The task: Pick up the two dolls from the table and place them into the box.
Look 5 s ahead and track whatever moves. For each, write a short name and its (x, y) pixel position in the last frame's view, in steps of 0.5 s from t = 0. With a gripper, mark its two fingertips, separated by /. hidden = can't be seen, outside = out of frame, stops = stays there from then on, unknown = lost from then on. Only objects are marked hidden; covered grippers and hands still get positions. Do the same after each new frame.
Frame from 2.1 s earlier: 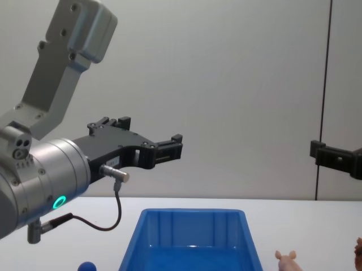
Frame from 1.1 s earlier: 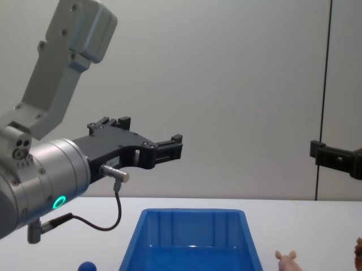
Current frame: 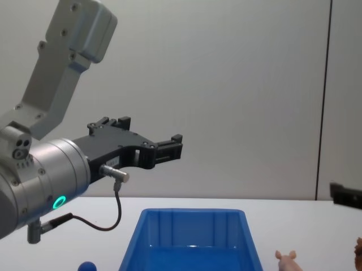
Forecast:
brown toy lion: (361, 261) (361, 261) (361, 261) (360, 261) (356, 253) (341, 217) (299, 190) (242, 226) (198, 260) (169, 263) (169, 263)
robot's right gripper: (334, 186)/outside (354, 224)/outside (353, 259)/outside outside (359, 268)/outside (341, 221)/(358, 218) (298, 193)/(313, 189) (240, 195)/(255, 190) (173, 220)/(205, 205) (174, 235)/(215, 215) (218, 233)/(261, 216)

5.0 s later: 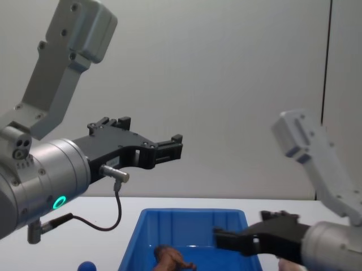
pink toy pig: (290, 269) (290, 269) (290, 269) (290, 269) (287, 266) (280, 245) (262, 204) (235, 212) (224, 270) stops
robot's right gripper: (218, 233)/(261, 216) (268, 235)/(314, 219) (279, 252)/(325, 237) outside/(321, 262) outside/(302, 268) (279, 240)/(295, 236) (261, 194)/(276, 190) (214, 190)/(231, 185) (178, 212)/(214, 199) (203, 211)/(246, 196) (256, 201)/(303, 190)

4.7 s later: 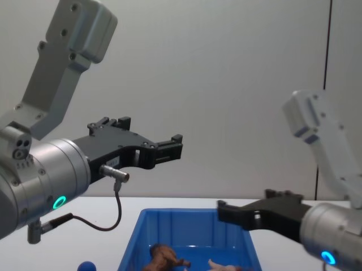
blue rounded toy: (87, 270) (87, 270) (87, 270) (87, 270) (87, 270) (87, 270) hidden (87, 270) (88, 270) (93, 242) (118, 188)
robot's left gripper: (126, 121)/(176, 137) (123, 123)/(173, 138) (100, 142)/(150, 153) (81, 176)/(128, 183) (70, 215)/(115, 221) (66, 241)/(109, 248) (69, 254)/(109, 261) (80, 263)/(109, 269) (87, 264)/(100, 267) (92, 232)/(101, 235) (118, 172)/(124, 174)
robot's right gripper: (222, 207)/(267, 193) (270, 199)/(317, 188) (285, 197)/(334, 186) (290, 196)/(340, 186) stops

